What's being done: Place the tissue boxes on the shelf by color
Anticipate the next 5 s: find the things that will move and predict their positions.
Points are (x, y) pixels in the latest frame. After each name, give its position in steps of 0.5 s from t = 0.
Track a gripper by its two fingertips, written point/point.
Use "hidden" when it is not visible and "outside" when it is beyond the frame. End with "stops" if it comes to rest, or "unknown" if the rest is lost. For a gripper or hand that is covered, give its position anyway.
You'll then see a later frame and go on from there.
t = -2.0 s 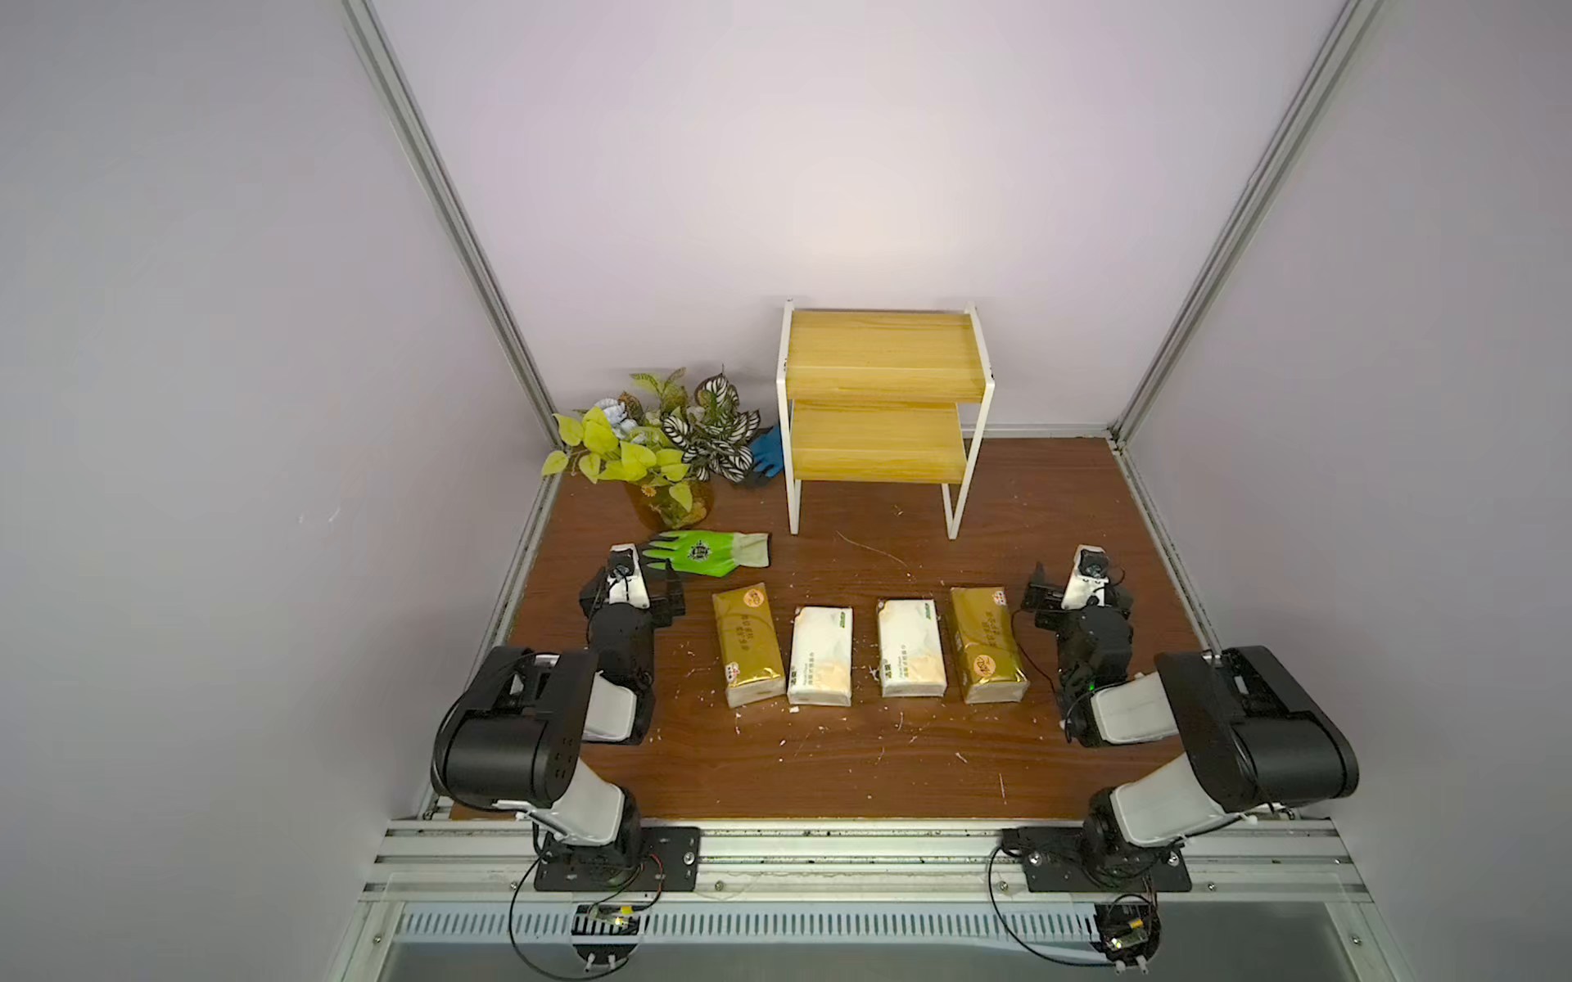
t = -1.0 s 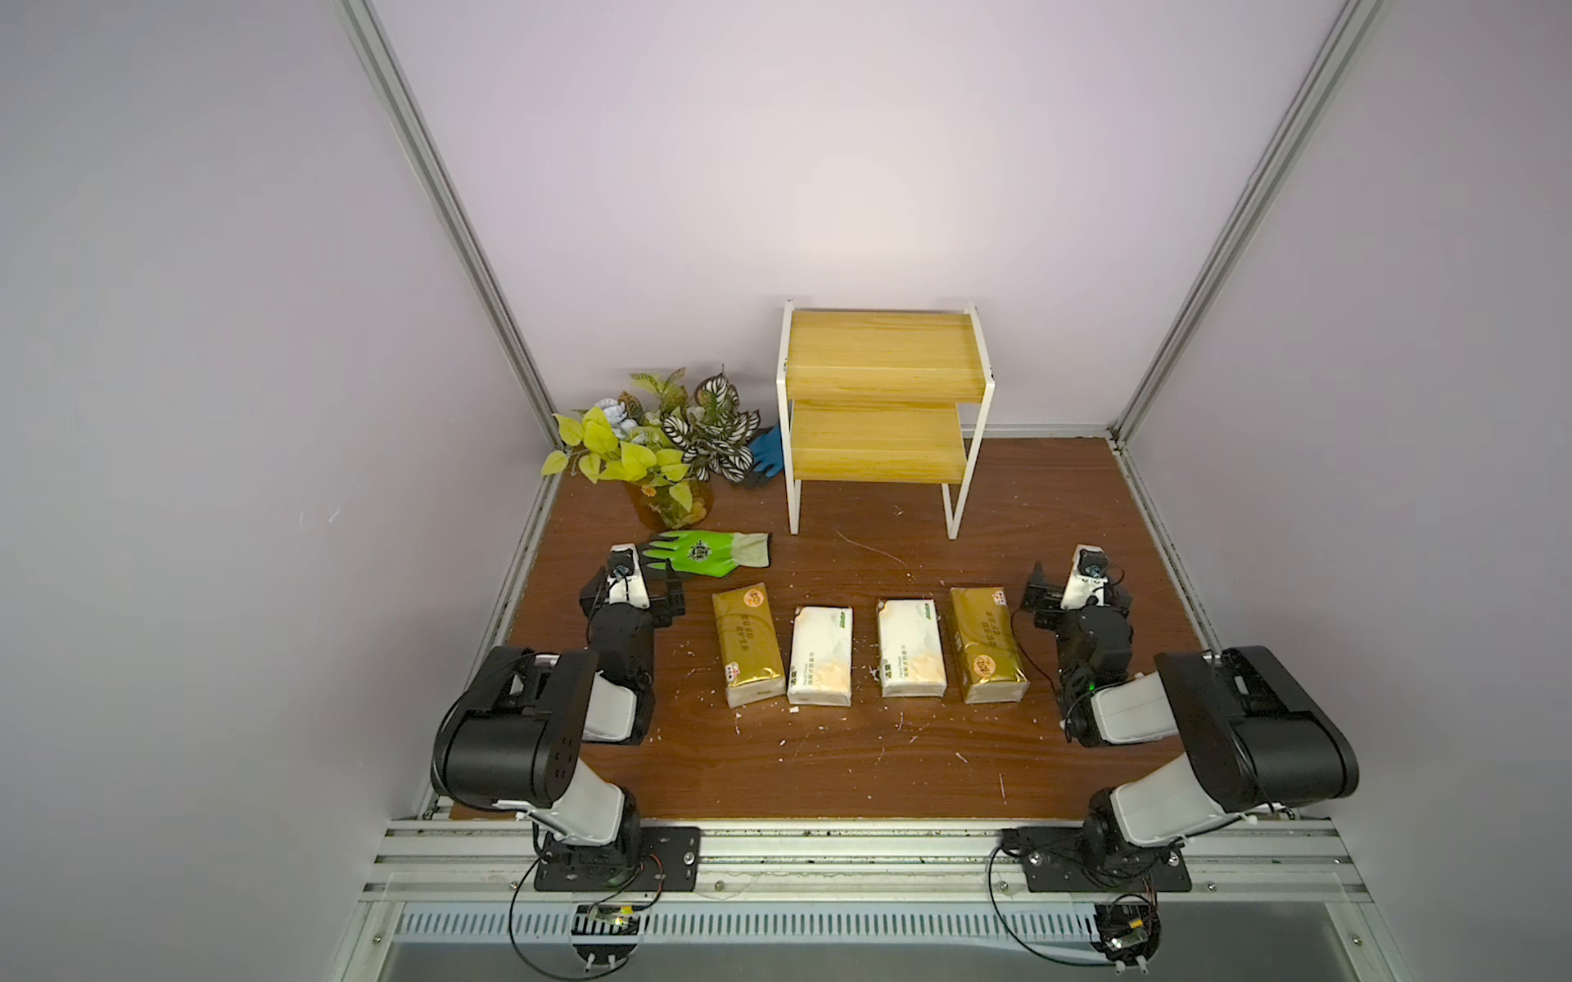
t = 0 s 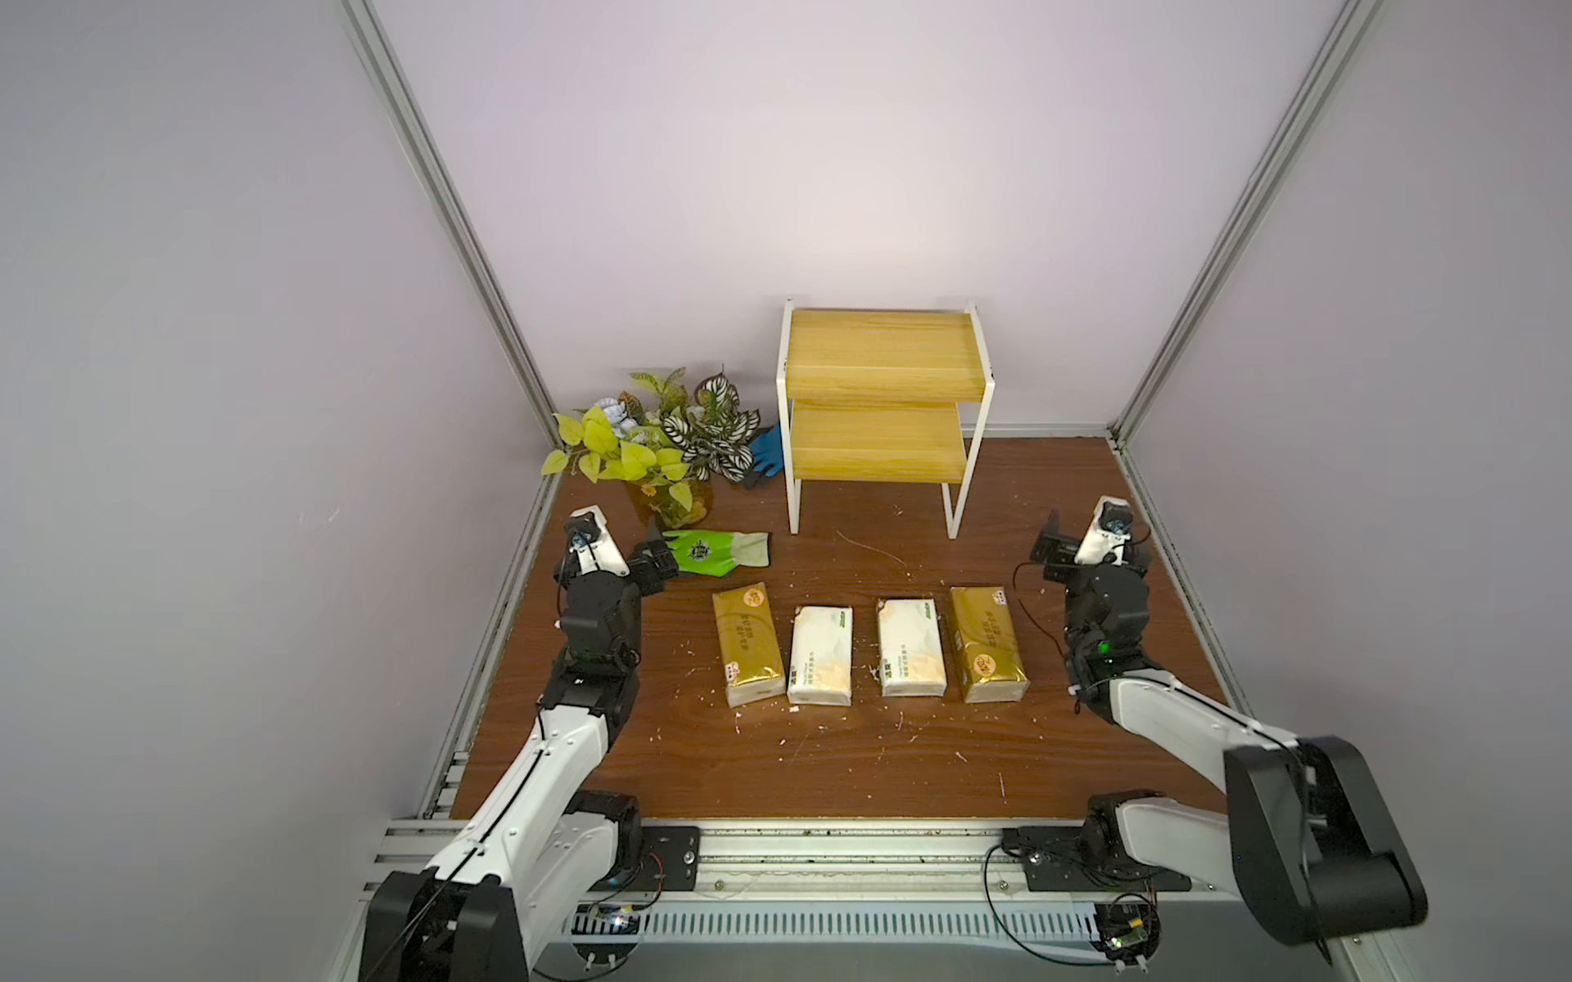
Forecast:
robot's left gripper: (590, 538)/(654, 520) (639, 544)/(698, 528) (672, 553)/(731, 543) (676, 561)/(736, 553) stops
robot's right gripper: (1051, 516)/(1118, 529) (945, 564)/(999, 571) (887, 627)/(946, 624) (879, 654)/(937, 644) (882, 658)/(940, 651) (882, 656)/(941, 653) (883, 662)/(943, 659) (881, 670)/(942, 669) (880, 673)/(940, 674) (888, 674)/(930, 675) (901, 650)/(942, 650)

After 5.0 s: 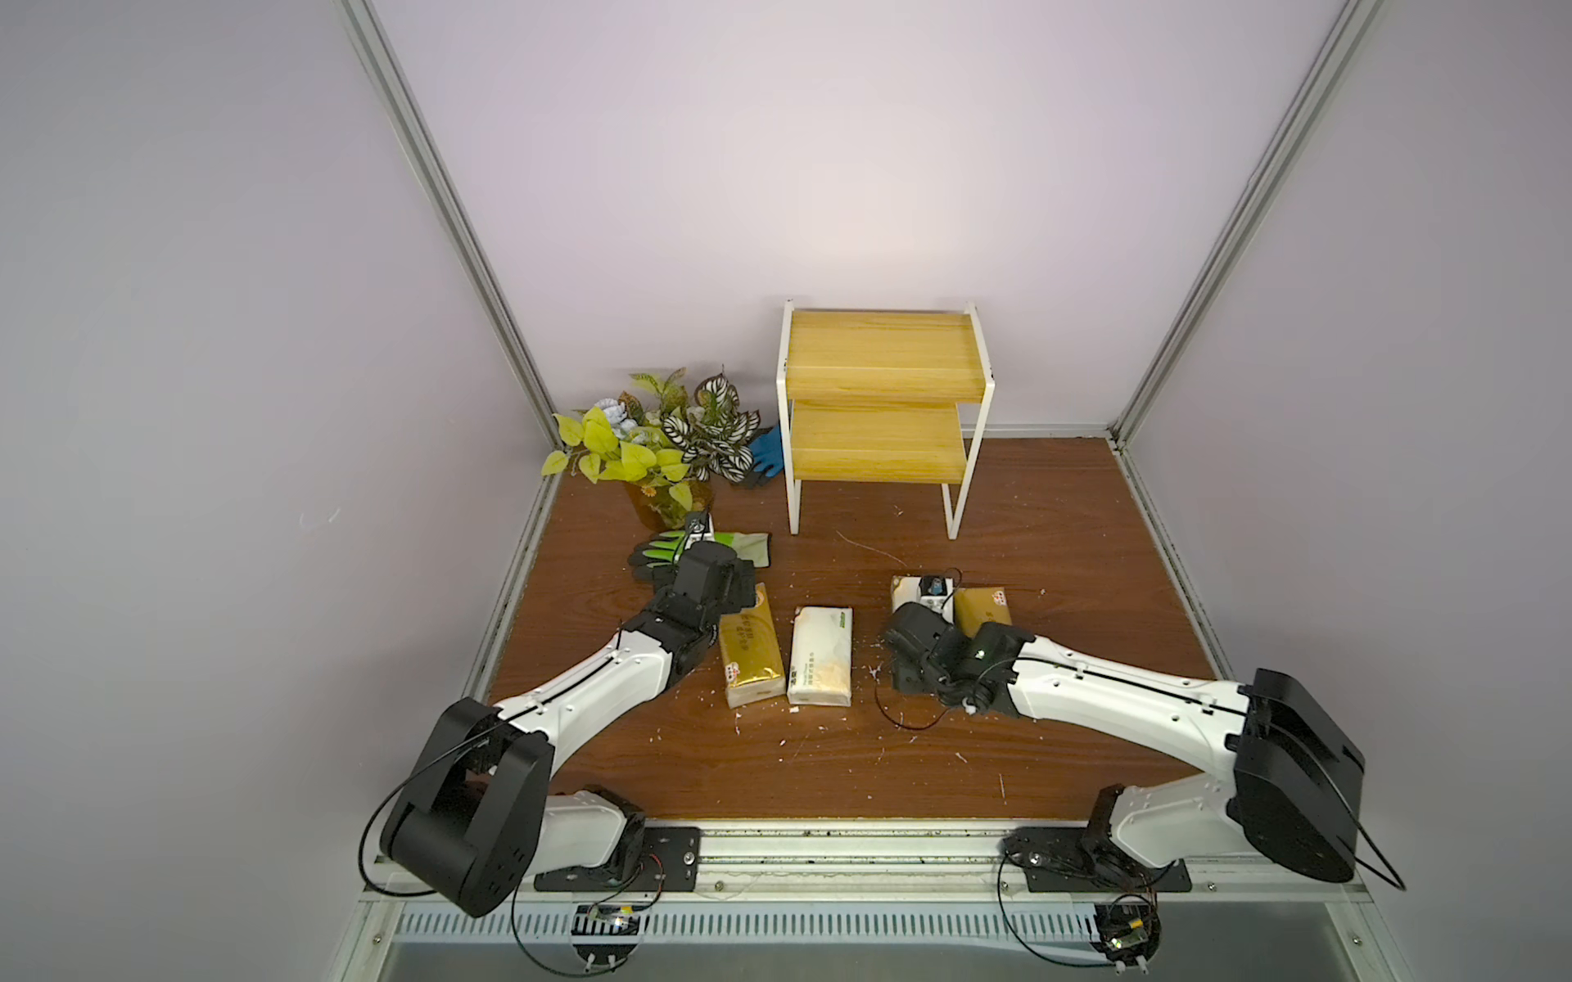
white tissue pack: (924, 626) (909, 533) (929, 489) (925, 458) (931, 441) stops
robot's left gripper: (681, 568)/(740, 563) (685, 568)/(744, 562) (685, 564)/(744, 559) (686, 563)/(745, 558) (686, 563)/(745, 558) (687, 564)/(746, 558) (690, 567)/(748, 561) (691, 567)/(749, 562) (748, 598)/(806, 604) (796, 621)/(855, 631) (798, 639)/(858, 645)
robot's right gripper: (902, 656)/(943, 656) (885, 556)/(926, 552) (905, 521)/(942, 519) (901, 488)/(936, 487) (908, 468)/(944, 468) (902, 455)/(952, 456) (902, 462)/(958, 463) (916, 477)/(975, 478) (923, 508)/(981, 513) (926, 540)/(984, 542) (928, 550)/(987, 548)

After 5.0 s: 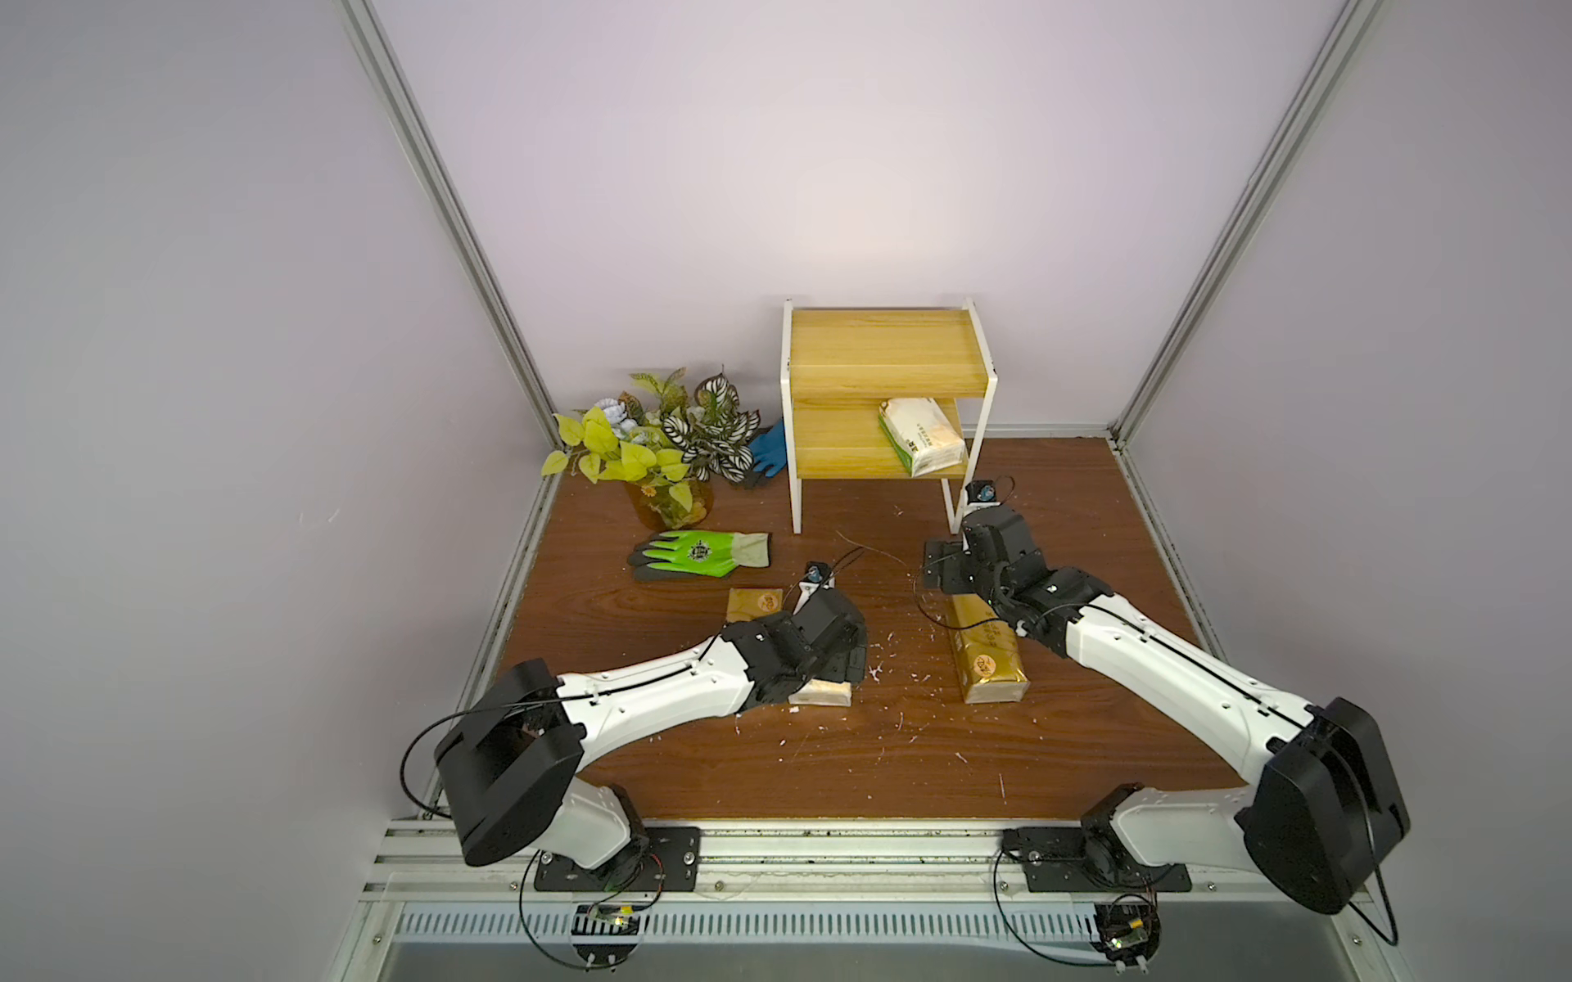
white tissue pack: (820, 655) (820, 655) (823, 655) (821, 653) (833, 633) (856, 568) (853, 483) (854, 444) stops
robot's left gripper: (799, 637)/(859, 644) (793, 667)/(854, 674) (797, 680)/(857, 687) (804, 689)/(841, 693) (811, 678)/(848, 684) (849, 591)/(887, 598) (836, 506)/(873, 509) (838, 472)/(874, 474) (837, 464)/(872, 466) (827, 461)/(876, 461) (823, 462)/(880, 461)

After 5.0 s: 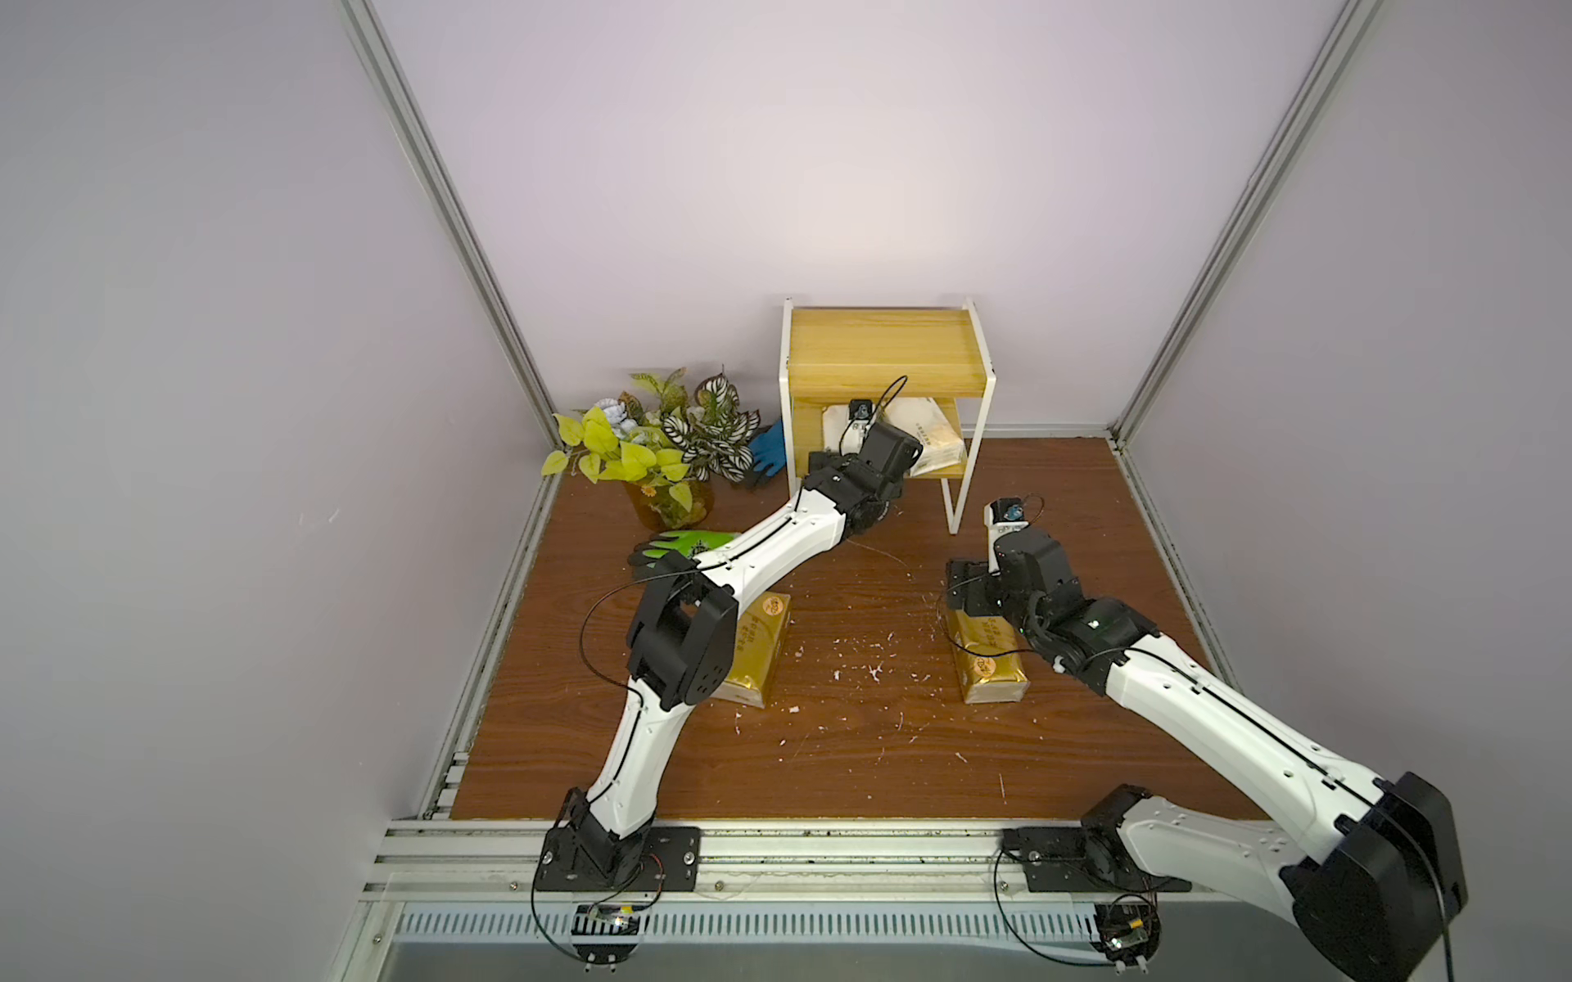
gold tissue pack: (985, 643) (985, 643) (985, 643) (985, 643) (985, 643) (985, 643) (985, 643) (988, 639) (994, 632) (988, 502) (948, 370)
robot's left gripper: (823, 462)/(880, 461) (821, 463)/(881, 467) (836, 522)/(837, 522) (832, 469)/(832, 469) (842, 443)/(842, 443) (808, 463)/(844, 469) (788, 546)/(834, 558) stops
robot's right gripper: (949, 565)/(1006, 563) (948, 572)/(1004, 569) (964, 558)/(964, 558) (922, 488)/(922, 488) (909, 470)/(909, 470) (922, 525)/(958, 526) (952, 596)/(1011, 602) (961, 649)/(1021, 654) (974, 677)/(1008, 682) (967, 546)/(1003, 550) (918, 381)/(957, 381)

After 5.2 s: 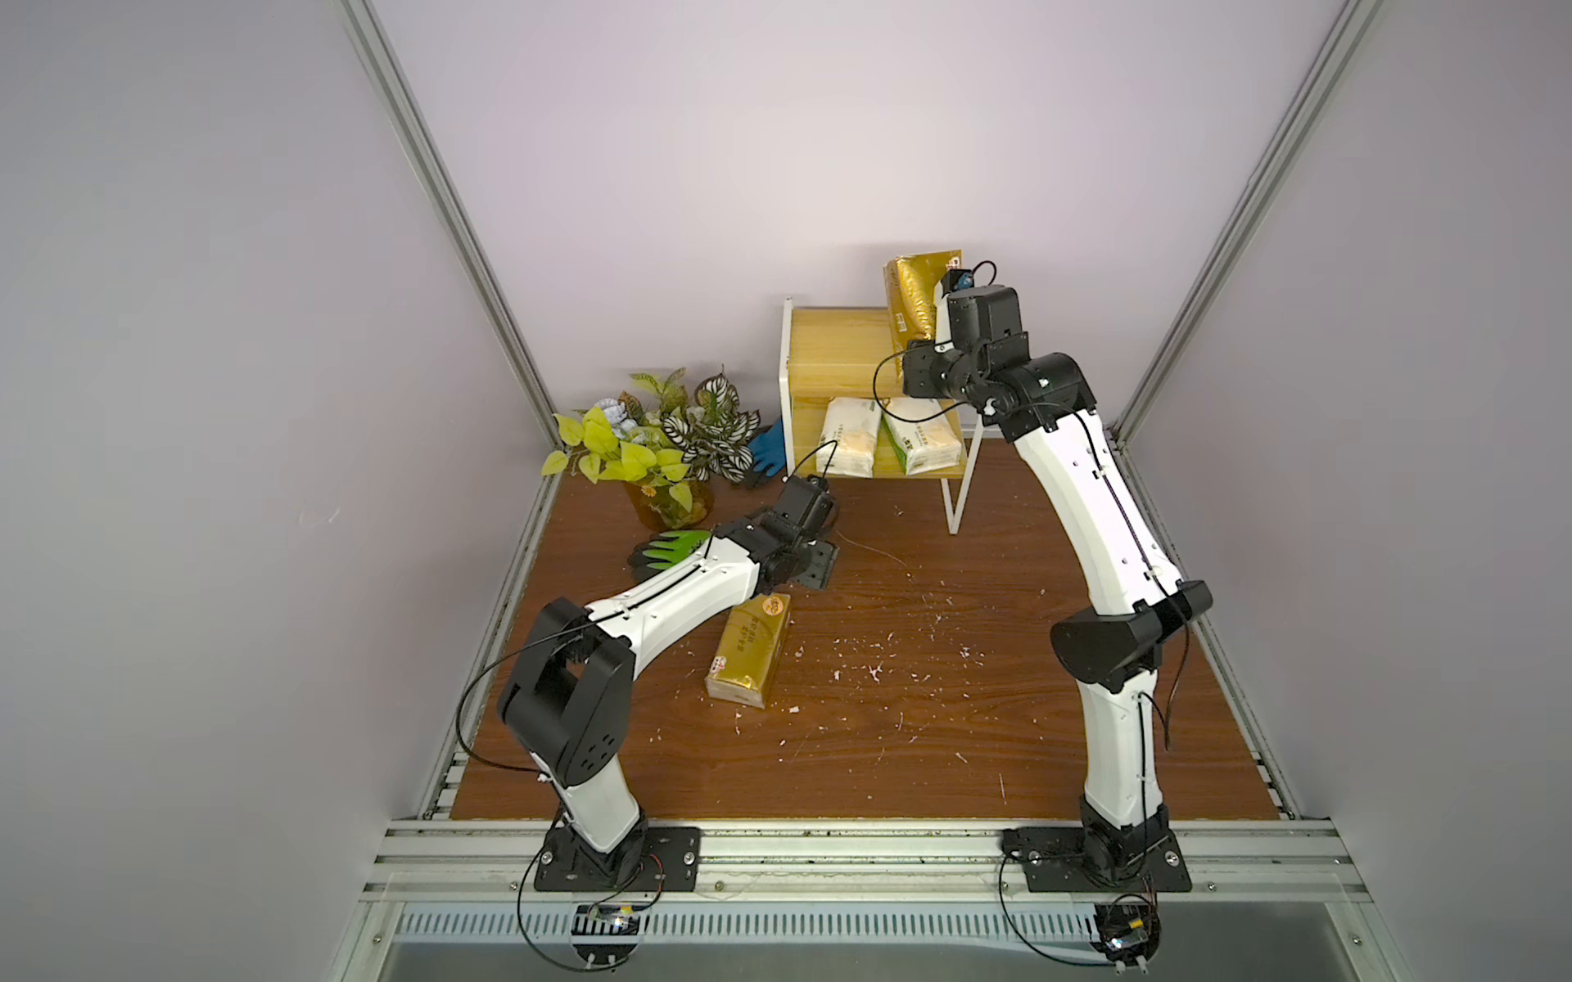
robot's left gripper: (787, 548)/(824, 559) (769, 539)/(819, 554) (762, 535)/(820, 551) (759, 533)/(817, 548) (758, 531)/(817, 546) (737, 562)/(797, 577) (725, 649)/(785, 657) (716, 663)/(777, 671) (718, 635)/(780, 644) (708, 666)/(770, 675) (714, 677)/(775, 686)
robot's right gripper: (910, 357)/(946, 357) (920, 358)/(955, 359) (909, 352)/(958, 354) (901, 349)/(954, 353) (895, 365)/(957, 368) (937, 411)/(1004, 415) (929, 434)/(993, 438) (923, 445)/(984, 448) stops

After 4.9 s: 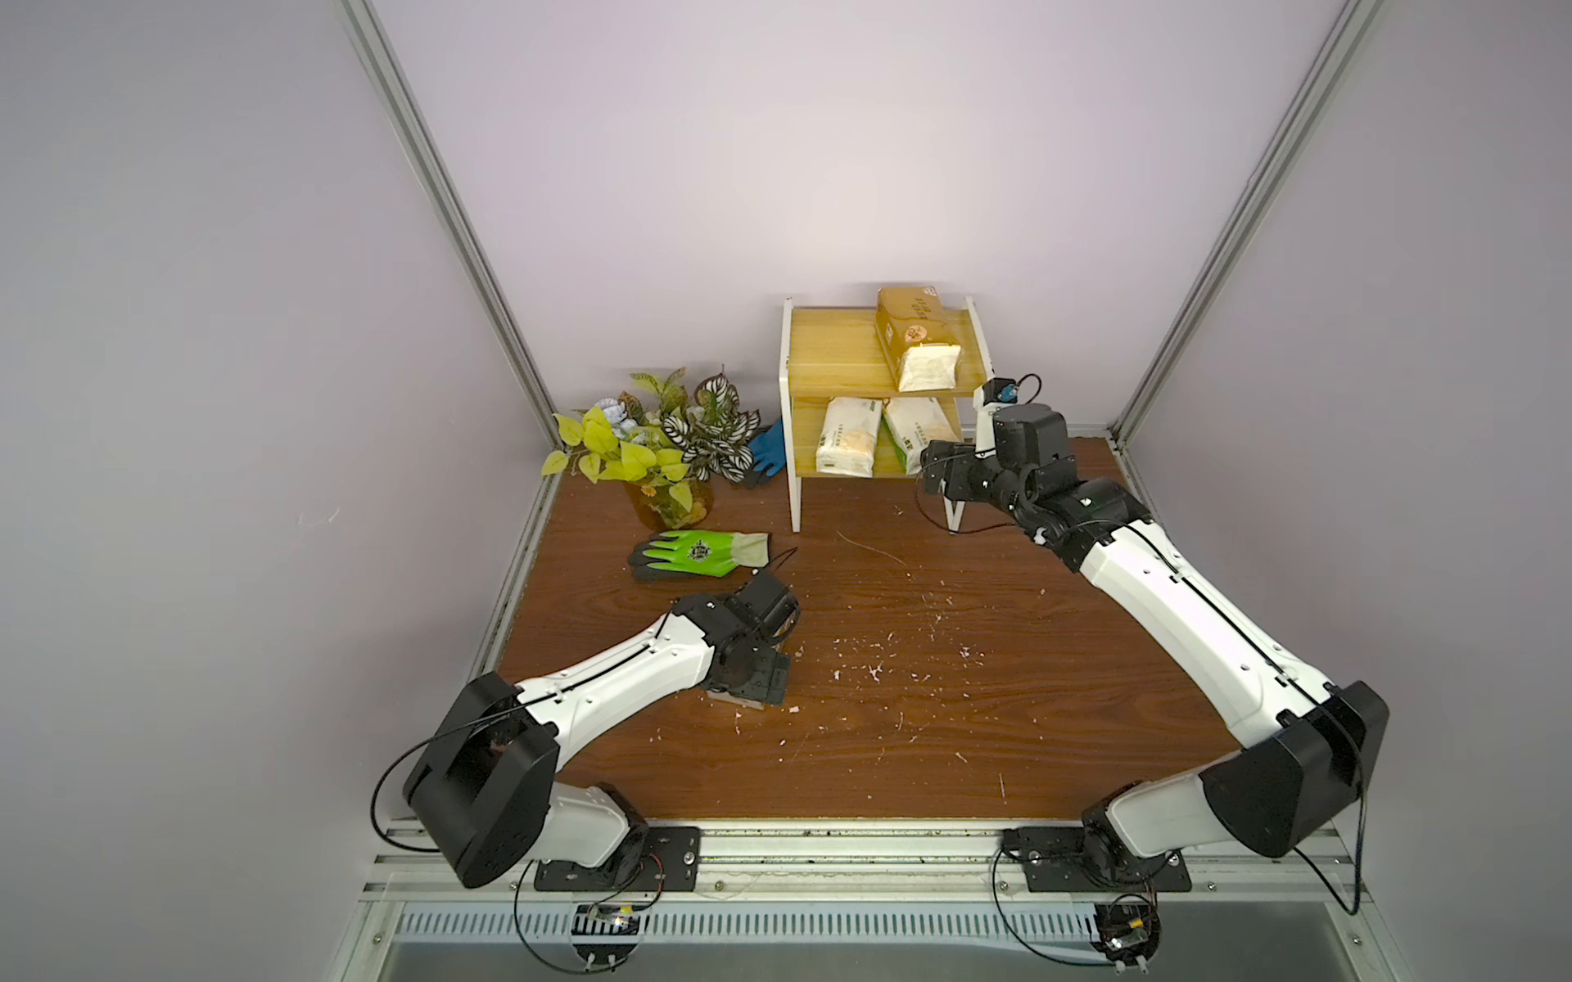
gold tissue pack: (749, 646) (754, 643) (774, 591) (810, 484) (843, 369) (849, 333) (845, 331) (855, 328) (857, 339) stops
robot's left gripper: (712, 675)/(773, 684) (726, 678)/(768, 685) (748, 642)/(782, 649) (786, 517)/(822, 524) (825, 397)/(862, 406) (828, 376)/(865, 383) (823, 375)/(858, 379) (823, 364)/(876, 367) (827, 359)/(892, 363) (819, 365)/(885, 375) (794, 456)/(859, 471)
robot's right gripper: (924, 454)/(985, 457) (925, 453)/(987, 457) (925, 453)/(984, 457) (928, 439)/(986, 444) (955, 439)/(1015, 446) (969, 450)/(1030, 457) (977, 465)/(1038, 472) (981, 468)/(1043, 475) (984, 481)/(1045, 488) (981, 498)/(1041, 507) (973, 512)/(1035, 521)

